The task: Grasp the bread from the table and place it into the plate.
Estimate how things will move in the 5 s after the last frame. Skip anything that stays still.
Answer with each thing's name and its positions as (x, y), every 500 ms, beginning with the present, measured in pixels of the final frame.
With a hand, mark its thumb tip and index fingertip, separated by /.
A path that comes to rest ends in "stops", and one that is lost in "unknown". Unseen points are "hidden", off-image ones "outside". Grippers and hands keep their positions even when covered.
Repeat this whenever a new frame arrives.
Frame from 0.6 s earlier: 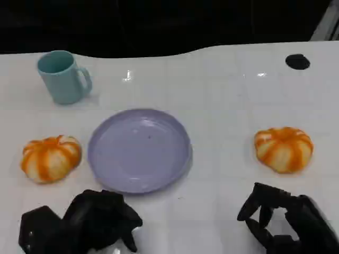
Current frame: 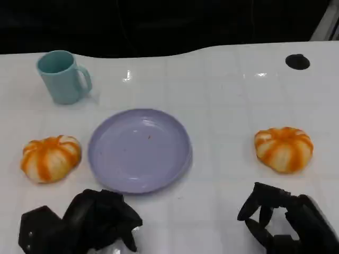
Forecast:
orange-striped bread roll: (284, 150) (284, 150) (284, 150) (284, 150) (284, 150) (284, 150) (284, 150) (283, 148) (281, 142) (285, 134) (228, 123)
right black robot hand: (247, 220)/(239, 219) (249, 213)/(239, 200) (251, 205)/(239, 181) (257, 197)/(245, 160) (277, 185)/(268, 129) (284, 173)/(274, 117) (284, 177)/(272, 125) (286, 173)/(276, 128) (282, 159)/(273, 132) (283, 160)/(280, 133) (231, 149)/(226, 120)

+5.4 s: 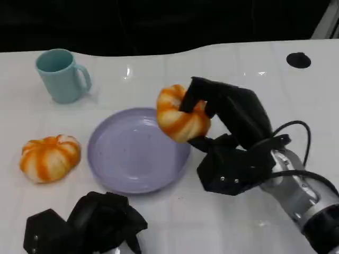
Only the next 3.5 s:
orange-striped bread roll: (183, 113) (163, 129) (150, 146) (136, 162) stops
right black robot hand: (189, 140)/(183, 110) (169, 145)/(159, 110) (155, 148)/(142, 108) (141, 152)/(124, 106) (149, 155)/(133, 105) (197, 172)/(180, 150) (232, 191)/(215, 186) (255, 209)/(240, 212)

